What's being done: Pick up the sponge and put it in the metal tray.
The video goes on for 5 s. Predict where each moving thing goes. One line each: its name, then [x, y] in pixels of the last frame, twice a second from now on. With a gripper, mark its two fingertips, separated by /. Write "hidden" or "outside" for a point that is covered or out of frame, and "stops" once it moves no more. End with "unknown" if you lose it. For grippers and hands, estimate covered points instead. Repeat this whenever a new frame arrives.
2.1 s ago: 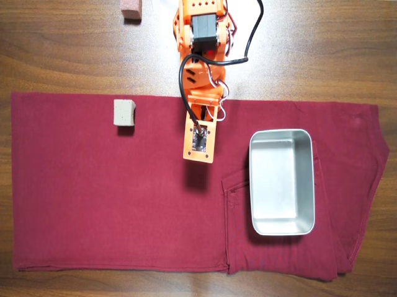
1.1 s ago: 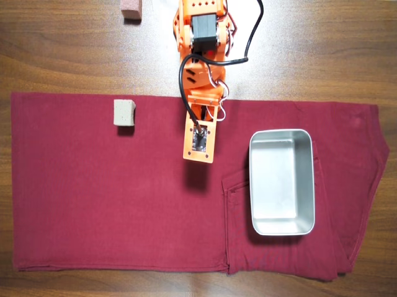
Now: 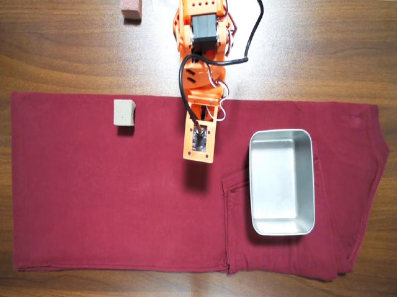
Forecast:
orange robot gripper: [198, 139]/[203, 139] [190, 140]/[211, 143] [181, 142]/[218, 146] [126, 136]/[161, 155] [106, 129]/[139, 154] [110, 121]/[139, 146] [113, 114]/[138, 138] [154, 127]/[179, 143] [205, 146]/[229, 150] [255, 165]/[279, 158] [268, 172]/[292, 162]

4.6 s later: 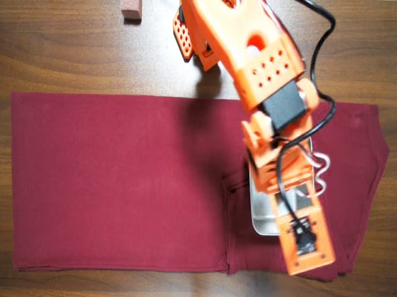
orange robot gripper: [265, 168]/[289, 159] [269, 173]/[292, 163] [239, 166]/[254, 160] [209, 159]/[217, 157] [196, 149]/[201, 150] [196, 141]/[201, 142] stops

